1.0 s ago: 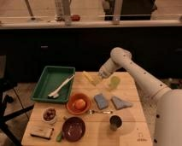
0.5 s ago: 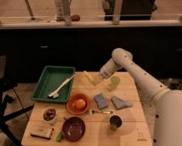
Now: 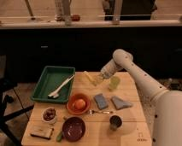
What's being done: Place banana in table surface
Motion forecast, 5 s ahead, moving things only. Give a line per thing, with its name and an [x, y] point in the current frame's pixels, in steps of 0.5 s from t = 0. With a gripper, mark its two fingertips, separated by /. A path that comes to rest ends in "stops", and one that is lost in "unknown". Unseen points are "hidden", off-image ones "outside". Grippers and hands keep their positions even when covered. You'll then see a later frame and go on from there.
yellow banana: [90, 78] [90, 78] [91, 78] [93, 79] [94, 80] [95, 81] [96, 81] [97, 81] [98, 81] [99, 83] [101, 86]
robot's right gripper: [94, 83]/[94, 82] [94, 83]/[94, 82] [95, 83]/[95, 82] [96, 84]/[96, 83] [96, 85]/[97, 83] [97, 86]/[98, 84] [98, 86]/[99, 83] [99, 87]/[101, 82] [99, 87]/[101, 83] [100, 88]/[102, 82] [100, 88]/[103, 81]

